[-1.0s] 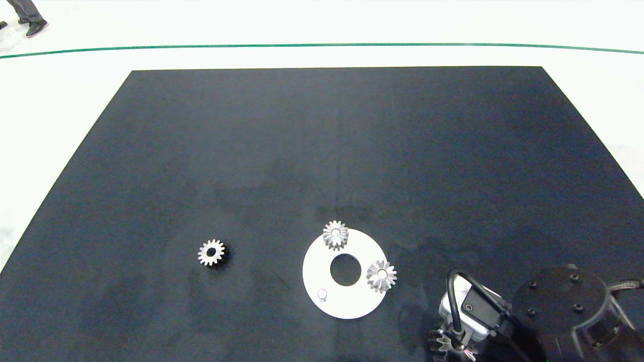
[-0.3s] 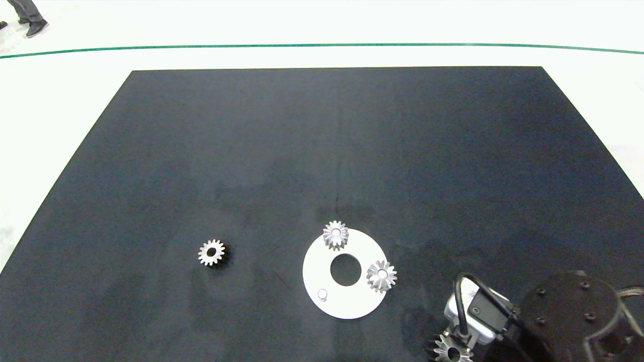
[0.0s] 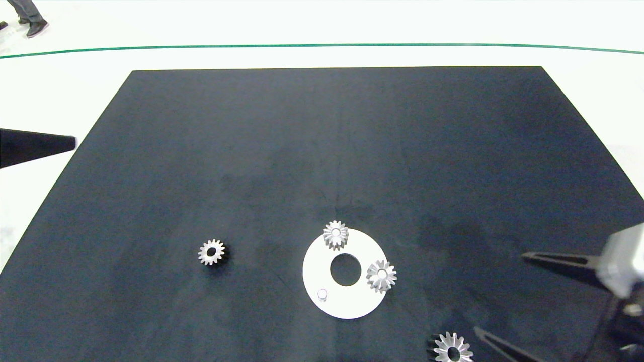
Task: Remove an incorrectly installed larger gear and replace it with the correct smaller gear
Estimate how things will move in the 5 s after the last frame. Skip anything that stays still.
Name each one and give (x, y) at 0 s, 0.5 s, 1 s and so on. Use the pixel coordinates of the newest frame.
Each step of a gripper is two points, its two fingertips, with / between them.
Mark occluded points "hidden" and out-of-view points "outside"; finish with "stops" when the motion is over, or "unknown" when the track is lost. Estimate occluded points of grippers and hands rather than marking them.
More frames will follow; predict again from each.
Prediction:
small silver gear: (212, 252) (212, 252) (212, 252) (212, 252) (212, 252) (212, 252) (211, 252) (210, 252) (221, 267) (259, 284) (300, 295)
robot's left gripper: outside/(61, 143) (182, 162)/(241, 180) (207, 213)/(257, 234) (181, 229)/(230, 251) (181, 243)/(221, 261) (189, 245)/(222, 260) (194, 248)/(219, 259) (198, 253)/(214, 261) (210, 268)/(219, 274) (256, 288)/(262, 294) (296, 293)/(302, 300)
robot's right gripper: (473, 326)/(520, 261) outside outside outside outside outside outside outside outside outside outside

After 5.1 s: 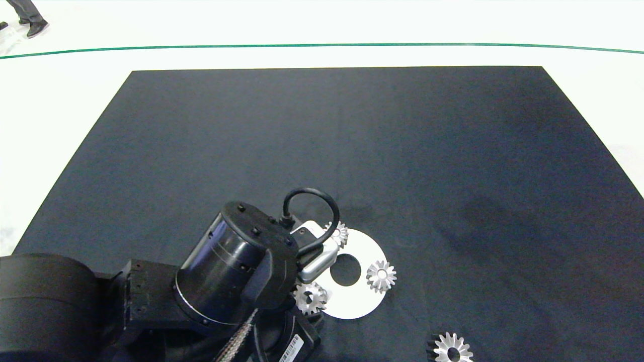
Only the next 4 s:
small silver gear: (311, 298) (319, 294) stops
robot's left gripper: (302, 297)/(308, 303) (311, 291)/(317, 297) (312, 290)/(317, 296) (313, 287)/(318, 293) (306, 289)/(311, 295) (305, 290)/(310, 296) (307, 290)/(312, 296) (313, 288)/(318, 294) (292, 266)/(338, 321)

